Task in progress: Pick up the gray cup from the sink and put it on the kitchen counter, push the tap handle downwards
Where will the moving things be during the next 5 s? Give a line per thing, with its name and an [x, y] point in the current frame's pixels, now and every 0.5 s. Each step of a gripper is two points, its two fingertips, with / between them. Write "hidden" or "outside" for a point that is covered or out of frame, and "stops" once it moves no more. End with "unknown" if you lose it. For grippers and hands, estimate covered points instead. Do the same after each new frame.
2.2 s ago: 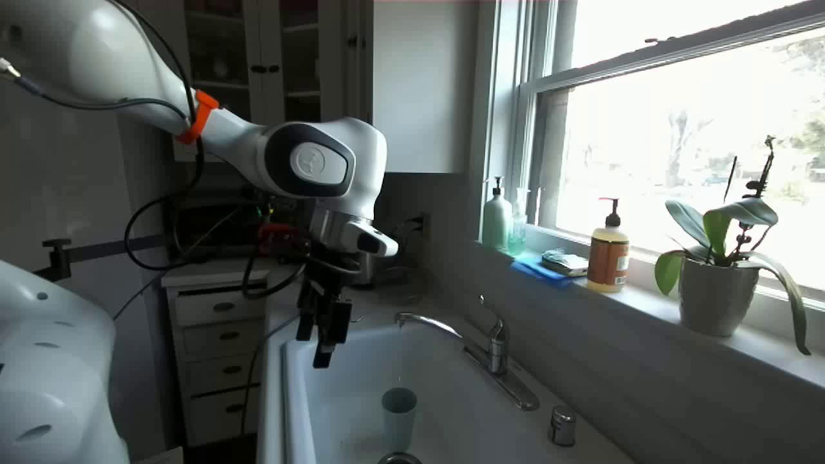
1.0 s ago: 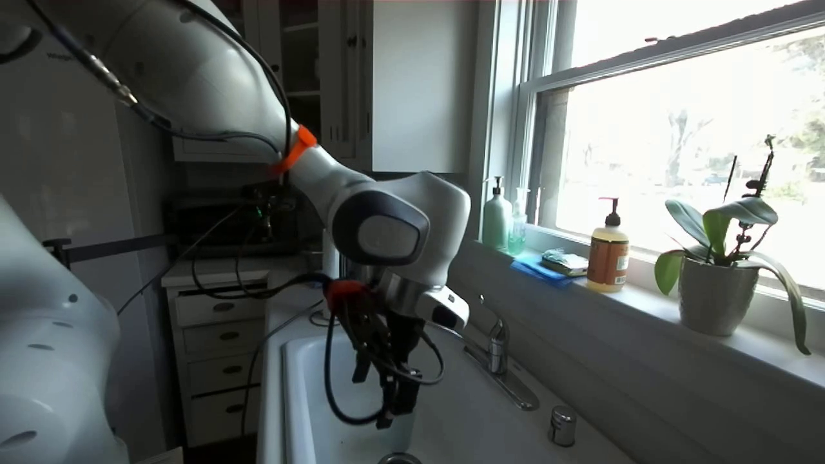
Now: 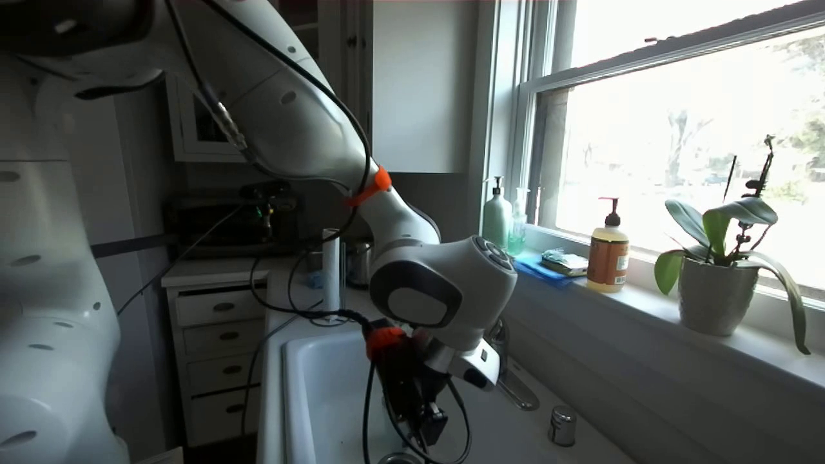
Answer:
gray cup: [400, 418] [400, 418] [400, 418] [400, 418] [400, 418] [404, 421] [412, 424] [424, 424] [435, 425] [445, 415] [469, 389]
gripper: [407, 443]/[388, 395] [407, 447]/[391, 402] [410, 450]/[396, 407] [416, 442]/[402, 402] [418, 436]/[406, 406] [414, 429]/[411, 420] [417, 430]/[416, 428] [428, 429]/[427, 427] [448, 429]/[447, 427] [459, 421]/[458, 420] [487, 389]/[486, 387]

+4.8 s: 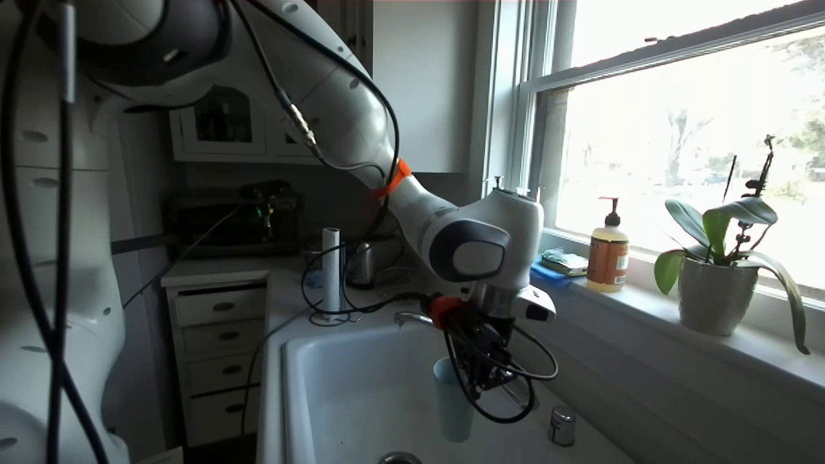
gray cup: [454, 400] [480, 382] [500, 385] [550, 401] [605, 437] [632, 456] [637, 460] stops
gripper: [473, 400]/[471, 399] [504, 384]/[502, 382] [509, 388]/[508, 386] [577, 402]/[575, 400] outside/[644, 463] outside outside outside outside/[635, 411] [635, 412]/[586, 362] [540, 380]/[507, 341]

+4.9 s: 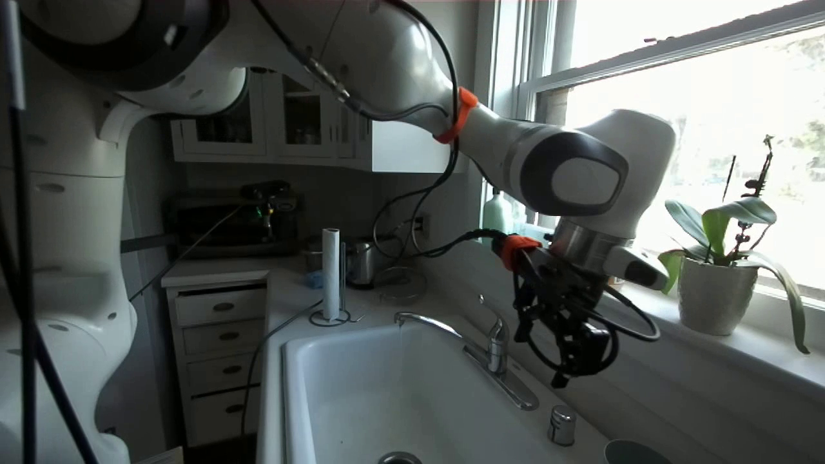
gripper: [561, 389]/[525, 346] [498, 350]/[479, 330] [483, 310]/[480, 308] [486, 294]/[485, 293] [485, 298]/[485, 297] [486, 306]/[486, 306] [486, 306]/[486, 306] [492, 307]/[485, 302] [503, 297]/[477, 281] [488, 285]/[455, 263] [466, 282]/[434, 258]

